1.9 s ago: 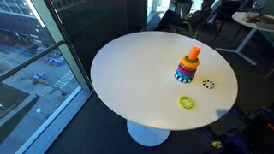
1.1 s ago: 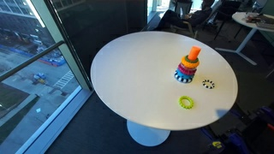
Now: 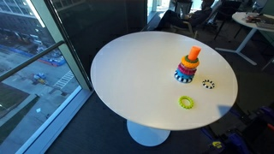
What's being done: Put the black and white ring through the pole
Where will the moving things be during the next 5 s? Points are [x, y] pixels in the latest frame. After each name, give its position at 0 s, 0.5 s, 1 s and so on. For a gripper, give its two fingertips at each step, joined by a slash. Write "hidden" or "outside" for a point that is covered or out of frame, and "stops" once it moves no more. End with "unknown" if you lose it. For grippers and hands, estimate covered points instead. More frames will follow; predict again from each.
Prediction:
gripper: [272, 66]/[268, 74] [260, 57]/[251, 62] [246, 53]/[233, 58] [239, 57]/[223, 62] [235, 63]/[219, 68] [232, 66]/[217, 71] [232, 68]/[217, 73] [229, 72]/[214, 76] [225, 75]/[210, 79] [221, 79]/[206, 83] [217, 80]/[203, 83]

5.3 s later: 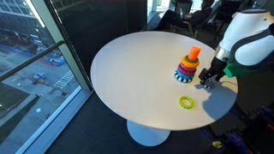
black and white striped ring: [208, 84] [208, 84] [208, 84] [207, 84] [207, 83] [211, 78] [215, 68] [216, 57] [213, 49] [207, 46] [202, 44]
gripper: [216, 80]/[202, 84] [215, 80]/[201, 84] [214, 81]/[200, 84] [211, 82]/[201, 84] [210, 81]/[200, 83] [215, 77]/[205, 78] [220, 67]/[209, 69] [221, 56]/[209, 57] [218, 45]/[206, 46] [212, 38]/[200, 39] [206, 43]/[194, 44]

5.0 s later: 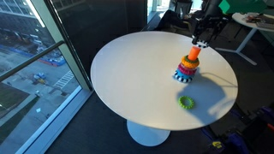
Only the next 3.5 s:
black and white striped ring: [202, 44] [198, 49] [195, 53] [192, 57] stops
gripper: [206, 43]/[194, 44] [203, 46]/[191, 47] [202, 48]/[190, 49] [211, 48]/[194, 51] [229, 48]/[211, 53] [245, 45]/[226, 50] [255, 43]/[236, 48] [255, 42]/[236, 47]

